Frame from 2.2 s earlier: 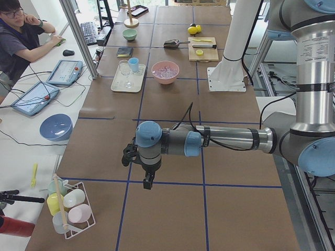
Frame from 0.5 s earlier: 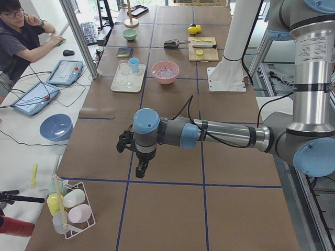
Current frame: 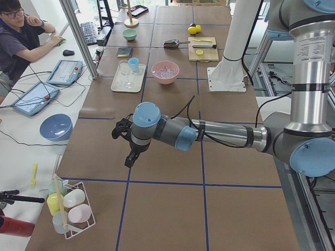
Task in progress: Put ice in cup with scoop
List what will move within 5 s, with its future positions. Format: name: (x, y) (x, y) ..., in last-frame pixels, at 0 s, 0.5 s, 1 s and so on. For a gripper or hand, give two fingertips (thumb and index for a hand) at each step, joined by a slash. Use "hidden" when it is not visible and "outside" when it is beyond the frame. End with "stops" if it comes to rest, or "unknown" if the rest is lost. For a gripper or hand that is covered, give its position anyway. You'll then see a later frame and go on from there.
robot's left gripper: (130, 161)/(141, 145) (136, 136)/(149, 126) (146, 112)/(160, 107) (152, 101)/(166, 100) (155, 92)/(167, 93) (156, 86)/(168, 86) stops
robot's right gripper: (172, 5)/(171, 1) (171, 7)/(170, 3) (169, 13)/(167, 9) (167, 15)/(165, 12) (166, 18)/(164, 14) (165, 22)/(164, 18) (173, 28)/(173, 24) (183, 36)/(183, 32) (188, 44)/(188, 39) (189, 46)/(188, 42) (189, 47)/(188, 44)

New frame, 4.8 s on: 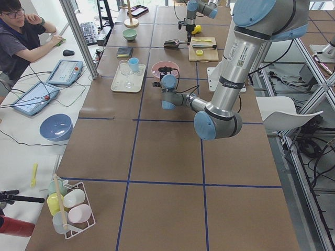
metal ice scoop: (174, 44) (173, 43) (173, 43) (172, 43) (171, 43) (171, 46) (171, 50) (171, 53) (171, 55) (171, 57) (170, 60)
hand on the right: (27, 20)/(26, 15) (27, 20)/(25, 15) (27, 20)/(25, 15) (27, 20)/(25, 15) (27, 19)/(26, 15) (27, 19)/(26, 13) (28, 17)/(27, 11) (29, 17)/(28, 10) (34, 21)/(34, 18) (38, 26)/(40, 26) (41, 35)/(44, 37)
robot's right gripper: (189, 47)/(189, 44) (188, 47)/(188, 45) (187, 45)/(187, 44) (186, 43)/(186, 42) (185, 41)/(183, 40) (182, 43)/(180, 42) (184, 41)/(182, 40) (184, 41)/(182, 40) (183, 42)/(181, 41) (182, 43)/(180, 42) (181, 44)/(179, 43)

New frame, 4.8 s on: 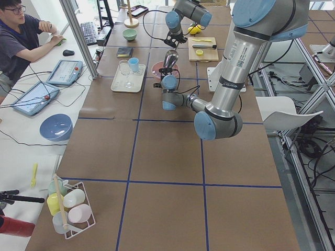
metal ice scoop: (171, 58) (168, 62) (167, 65) (166, 67) (164, 69) (165, 67) (163, 61) (158, 55) (153, 49) (142, 45) (138, 47)
hand on the left: (57, 36)/(63, 37) (58, 37)/(64, 37) (56, 37)/(62, 38) (54, 37)/(60, 39) (53, 38)/(57, 40) stops
hand on the right: (41, 28)/(43, 30) (41, 44)/(44, 47) stops
robot's right gripper: (182, 43)/(179, 42) (179, 48)/(177, 47) (178, 52)/(175, 50) (175, 57)/(173, 55) (174, 60)/(172, 59) (175, 60)/(173, 59) (175, 55)/(173, 54) (172, 47)/(170, 46) (168, 42)/(167, 41) (159, 41)/(158, 39) (155, 43)/(154, 42)

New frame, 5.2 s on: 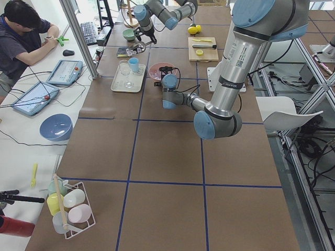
metal ice scoop: (138, 49) (141, 47) (144, 45) (145, 45) (145, 44) (145, 43) (144, 43) (145, 39) (146, 31) (150, 27) (156, 26)
hand on the left: (52, 37)/(57, 39) (52, 37)/(57, 39) (51, 36)/(55, 38) (29, 25)/(34, 25) (10, 16)/(16, 13) (7, 17)/(12, 13) (3, 18)/(8, 13) (1, 19)/(6, 14) (2, 20)/(7, 14) (2, 22)/(8, 17) (3, 26)/(9, 21)
robot's right gripper: (156, 44)/(155, 42) (159, 40)/(157, 38) (160, 37)/(159, 35) (159, 34)/(157, 33) (158, 31)/(156, 30) (158, 31)/(156, 29) (158, 30)/(156, 29) (158, 29)/(156, 27) (161, 25)/(160, 23) (169, 22)/(168, 20) (176, 25)/(175, 23)

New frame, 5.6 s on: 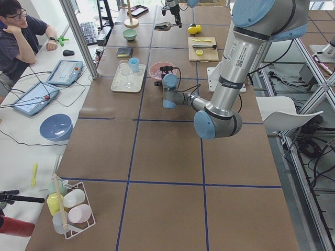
metal ice scoop: (164, 26) (168, 34) (171, 40) (171, 42) stops
hand on the left: (4, 30)/(10, 26) (6, 29)/(12, 24) (8, 28)/(13, 23) (8, 28)/(13, 23) (8, 28)/(13, 23) (10, 27)/(14, 22) (15, 22)/(19, 17) (19, 21)/(22, 16) (19, 22)/(24, 17) stops
robot's left gripper: (158, 84)/(170, 83) (158, 84)/(170, 83) (159, 84)/(170, 84) (159, 84)/(171, 84) (159, 84)/(171, 84) (159, 85)/(170, 84) (158, 86)/(169, 85) (149, 93)/(161, 92) (128, 109)/(142, 107) (117, 142)/(132, 135) (118, 165)/(131, 151)
robot's right gripper: (181, 30)/(182, 28) (186, 37)/(186, 36) (187, 45)/(187, 44) (188, 47)/(188, 46) (186, 48)/(186, 44) (175, 38)/(175, 33) (166, 20)/(164, 15) (169, 7)/(166, 3) (173, 5)/(171, 1) stops

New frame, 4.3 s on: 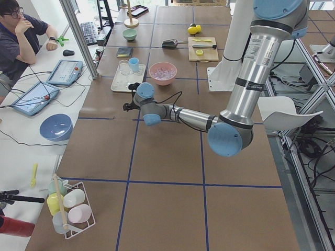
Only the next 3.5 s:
robot's left gripper: (121, 123)/(136, 120) (116, 154)/(130, 143) (123, 174)/(134, 157) (137, 184)/(145, 165) (140, 187)/(147, 168) (138, 191)/(146, 172) stops

